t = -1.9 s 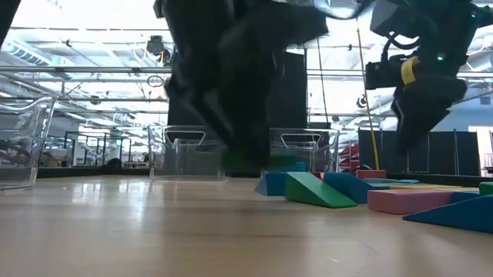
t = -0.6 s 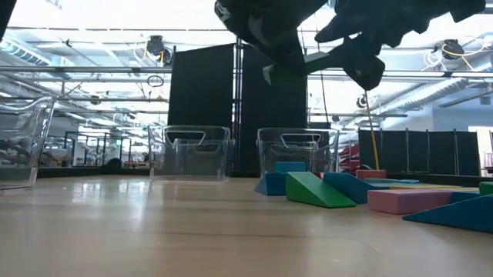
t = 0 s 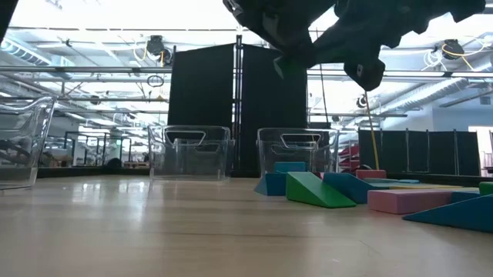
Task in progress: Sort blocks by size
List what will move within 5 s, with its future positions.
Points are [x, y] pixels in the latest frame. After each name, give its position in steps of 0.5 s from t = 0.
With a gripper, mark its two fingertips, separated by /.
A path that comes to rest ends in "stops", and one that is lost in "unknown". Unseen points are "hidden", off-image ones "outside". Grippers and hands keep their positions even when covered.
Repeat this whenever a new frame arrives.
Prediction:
green rectangular block: [303, 59] [298, 67] [293, 90] [295, 101] [295, 116] [293, 147] [293, 172] stops
robot's left gripper: [300, 53]/[308, 58] [257, 65]/[264, 77] [212, 63]/[215, 74] [220, 70]/[221, 71] [249, 69]/[251, 67] [236, 95]/[239, 96] [226, 97]/[231, 100] [233, 98]/[236, 100] [234, 98]/[237, 99] stops
robot's right gripper: [315, 50]/[315, 57] [300, 62]/[301, 67] [294, 90]/[296, 93] [297, 98]/[299, 100] [291, 123]/[293, 124] [285, 141]/[291, 143] [290, 129]/[297, 131] [314, 105]/[319, 108] [361, 102]/[359, 105] [407, 149]/[395, 148] [420, 178]/[399, 175]

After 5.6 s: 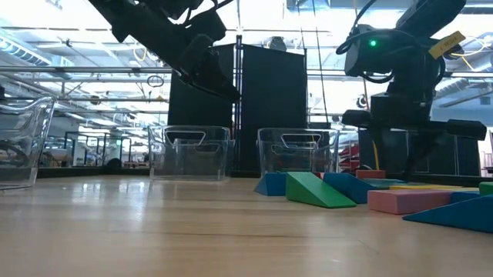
blue rectangular block: [402, 183] [403, 184] [405, 184] [406, 185] [409, 185] [411, 185] [411, 185] [413, 186] [416, 186] [419, 186] [431, 186]
robot's right gripper: [402, 180]/[383, 175] [406, 192]/[371, 183] [412, 196]/[386, 190] [428, 194]/[419, 192] [398, 159]/[394, 159] [382, 154]/[395, 158] [398, 174]/[418, 178] [407, 180]/[430, 182] [406, 195]/[426, 194] [416, 194]/[427, 191] [443, 175]/[452, 171]

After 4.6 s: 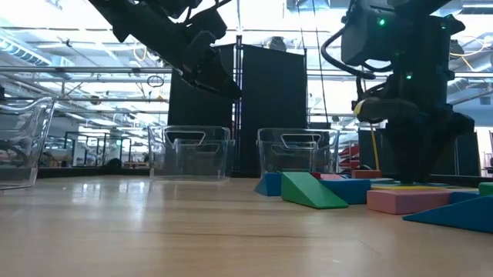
blue rectangular block: [420, 186] [433, 186] [447, 185] [448, 182] [445, 179] [381, 137] [330, 112] [305, 127] [293, 152] [291, 158] [289, 163]
robot's right gripper: [417, 193]/[427, 191] [440, 169]/[449, 165] [429, 181]/[437, 178] [426, 191]/[432, 189] [422, 186]/[425, 185] [362, 142]/[364, 143] [306, 100]/[309, 101] [284, 126]/[287, 127] [282, 157]/[285, 158] stops

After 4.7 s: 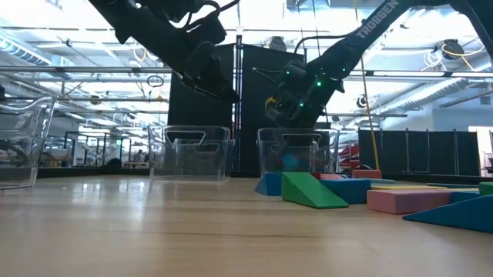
blue rectangular block: [290, 161] [287, 164] [289, 161] [284, 165] [279, 169] stops
robot's left gripper: [234, 99]/[238, 99] [234, 99]/[237, 99] [234, 100]/[237, 99] [234, 100]/[237, 99] [234, 100]/[237, 99] [235, 97]/[238, 97] [245, 87]/[248, 83] [283, 87]/[285, 80] [289, 89]/[291, 81] stops
robot's right gripper: [278, 155]/[283, 157] [279, 156]/[285, 159] [288, 134]/[294, 137] [303, 79]/[309, 84] [325, 81]/[330, 86] [344, 76]/[347, 82] [424, 128]/[423, 131] [471, 145]/[468, 148] [465, 156]/[457, 155] [480, 178]/[466, 170] [486, 186]/[474, 178]

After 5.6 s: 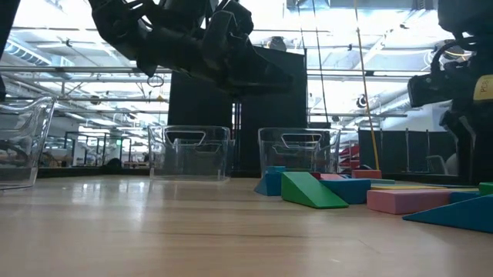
long flat teal block: [462, 188] [462, 188] [462, 188] [462, 188] [435, 159] [408, 129] [364, 105] [317, 93] [303, 121] [297, 149] [298, 164]
robot's left gripper: [290, 87]/[290, 79] [290, 87]/[290, 79] [290, 88]/[290, 80] [290, 88]/[290, 80] [287, 95]/[288, 89] [287, 95]/[288, 89] [287, 94]/[289, 87] [288, 91]/[291, 84] [288, 91]/[290, 86] [288, 92]/[290, 87] [286, 94]/[289, 90]
robot's right gripper: [478, 185]/[467, 182] [485, 183]/[462, 179] [487, 197]/[462, 190] [482, 202]/[469, 198] [469, 184]/[461, 182] [426, 134]/[422, 136] [361, 110]/[362, 114] [314, 85]/[318, 88] [295, 122]/[300, 124] [303, 161]/[307, 162] [304, 167]/[310, 168]

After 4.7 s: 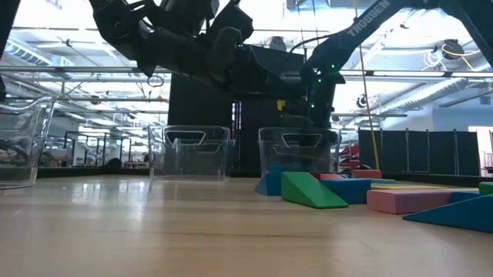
long flat teal block: [297, 160] [299, 167] [300, 170] stops
dark blue block: [468, 199] [468, 199] [468, 199] [468, 199] [468, 199] [468, 199] [468, 199] [468, 199] [468, 199] [469, 199] [482, 199]
robot's left gripper: [287, 93]/[289, 89] [286, 95]/[288, 91] [286, 96]/[288, 92] [286, 96]/[286, 94] [287, 96]/[286, 94] [282, 107]/[279, 106] [277, 110]/[274, 111] [269, 121]/[265, 123] [266, 123]/[265, 123] [266, 123]/[265, 124] [270, 118]/[269, 119]
robot's right gripper: [305, 167]/[309, 168] [304, 166]/[310, 167] [300, 150]/[307, 152] [320, 108]/[325, 111] [332, 86]/[335, 91] [355, 65]/[351, 73] [403, 89]/[390, 95] [485, 169]/[455, 171] outside/[485, 173] outside outside

